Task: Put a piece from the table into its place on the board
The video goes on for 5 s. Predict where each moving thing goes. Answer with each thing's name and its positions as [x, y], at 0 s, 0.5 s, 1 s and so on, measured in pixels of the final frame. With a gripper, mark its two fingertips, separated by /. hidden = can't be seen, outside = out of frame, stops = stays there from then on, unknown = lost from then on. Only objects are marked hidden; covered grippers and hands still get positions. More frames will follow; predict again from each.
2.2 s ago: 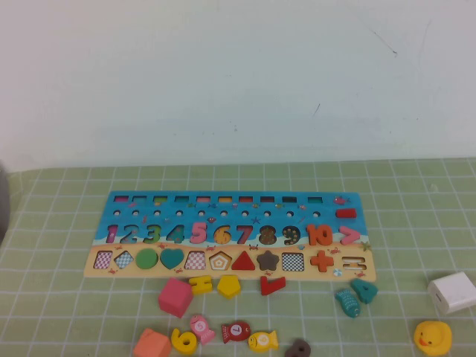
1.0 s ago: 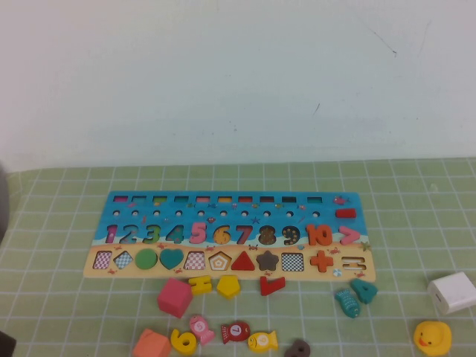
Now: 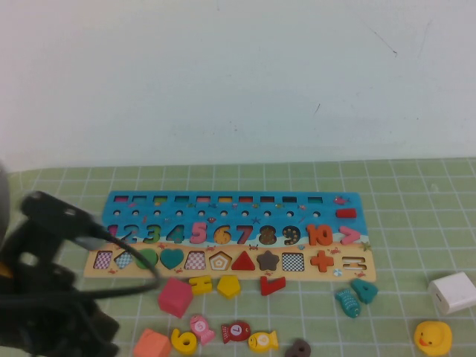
orange cube: [152, 347] hidden hidden hidden [140, 351] [136, 351] [136, 350] [137, 349] [137, 347] [138, 337] [139, 333]
light pink cube: hidden hidden hidden [208, 356] [199, 356] [198, 356] [200, 356] [198, 356] [196, 356] stops
robot's left gripper: [106, 330]/[106, 330] [159, 348]/[159, 348] outside [177, 352]/[209, 345] [168, 348]/[200, 340] [154, 344]/[185, 334] [166, 352]/[193, 344] [162, 350]/[190, 343] [162, 350]/[185, 347] [167, 306]/[188, 313] [183, 250]/[200, 264]

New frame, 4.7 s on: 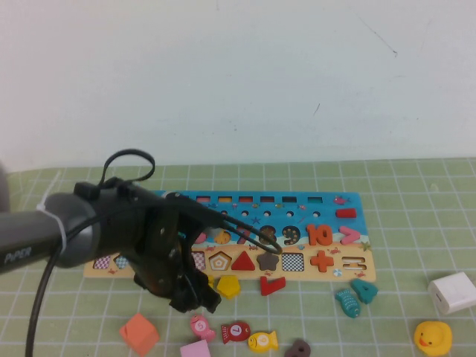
yellow number 6 piece: hidden hidden [224, 242] hidden hidden hidden hidden hidden [219, 232] stops
robot's left gripper: [170, 290]/[190, 302] [195, 237]/[210, 252] [220, 230]/[231, 244] [205, 228]/[215, 242] [221, 224]/[227, 240] [218, 223]/[224, 240] [214, 222]/[221, 241] [216, 187]/[217, 190] [204, 143]/[204, 143] [145, 192]/[145, 192] [60, 286]/[60, 286]

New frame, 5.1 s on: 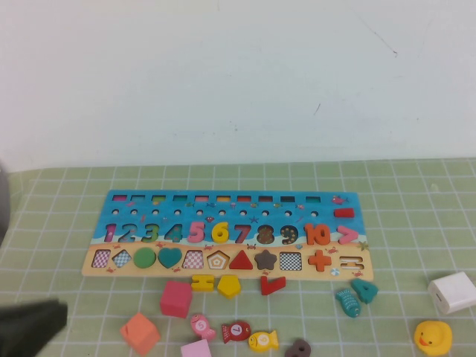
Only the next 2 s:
robot's left gripper: [57, 311]/[57, 311] [12, 326]/[12, 326] outside outside outside

